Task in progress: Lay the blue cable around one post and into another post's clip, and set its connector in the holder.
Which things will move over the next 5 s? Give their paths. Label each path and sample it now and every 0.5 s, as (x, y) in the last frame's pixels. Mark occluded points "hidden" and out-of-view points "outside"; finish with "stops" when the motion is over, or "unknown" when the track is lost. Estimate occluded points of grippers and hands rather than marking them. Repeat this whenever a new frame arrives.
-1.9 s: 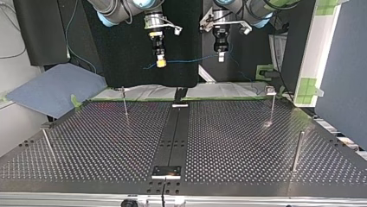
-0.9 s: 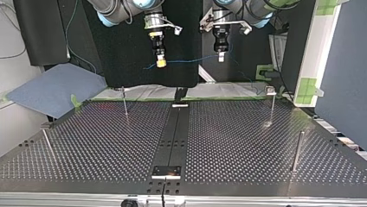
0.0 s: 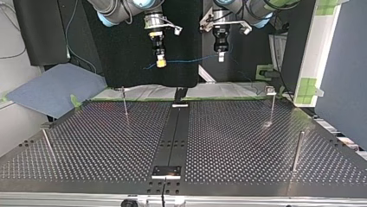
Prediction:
robot's left gripper: (221, 60) (221, 60) (221, 60) (221, 60) (221, 60) (221, 60) (221, 60) (221, 60) (220, 59) (220, 53) (221, 54)

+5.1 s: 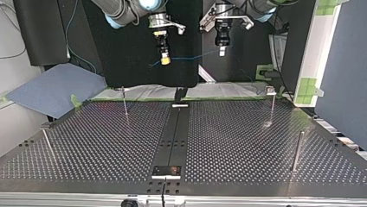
blue cable: (213, 51) (215, 57) (218, 63) (221, 70) (224, 76) (230, 83) (239, 91) (249, 100) (259, 111) (271, 125) (282, 139)
robot's left gripper: (222, 55) (223, 61) (232, 69) (243, 75) (253, 80) (258, 87) (276, 98) (300, 108) (319, 124) (348, 146) outside
robot's right gripper: (165, 60) (167, 62) (168, 68) (167, 73) (170, 80) (175, 85) (181, 92) (188, 99) (192, 107) (199, 117) (202, 126)

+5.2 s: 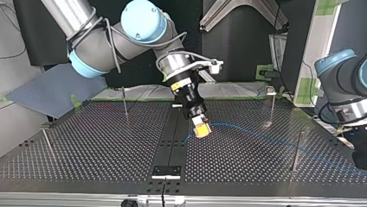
blue cable: (287, 144) (287, 145) (282, 145) (276, 142) (271, 139) (266, 135) (262, 134) (258, 133) (252, 131) (245, 130) (239, 130)
robot's left gripper: outside outside (357, 177) (339, 166) (330, 158) (323, 150) (314, 147) (311, 140) (301, 136) (289, 133) (290, 134)
robot's right gripper: (202, 127) (203, 126) (202, 125) (199, 124) (197, 121) (195, 117) (191, 113) (185, 112) (174, 111) (160, 107) (142, 102)

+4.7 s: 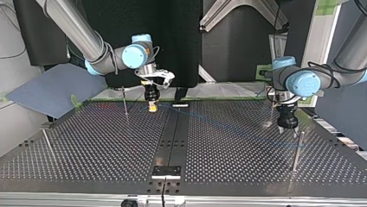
blue cable: (243, 130) (236, 130) (231, 126) (228, 121) (228, 119) (228, 119) (228, 116) (226, 110) (225, 107) (225, 104) (225, 102)
robot's left gripper: (289, 133) (289, 135) (285, 133) (285, 133) (283, 133) (281, 133) (280, 133) (279, 132) (267, 127) (251, 110) (254, 102)
robot's right gripper: (154, 106) (135, 99) (113, 90) (99, 76) (101, 66) (104, 67) (107, 66) (98, 69) (94, 74) stops

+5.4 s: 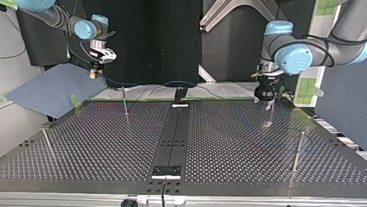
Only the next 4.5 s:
robot's left gripper: (263, 105) (282, 116) (317, 125) (334, 116) (322, 119) (307, 120) (304, 117) (309, 123) (313, 122) (314, 121)

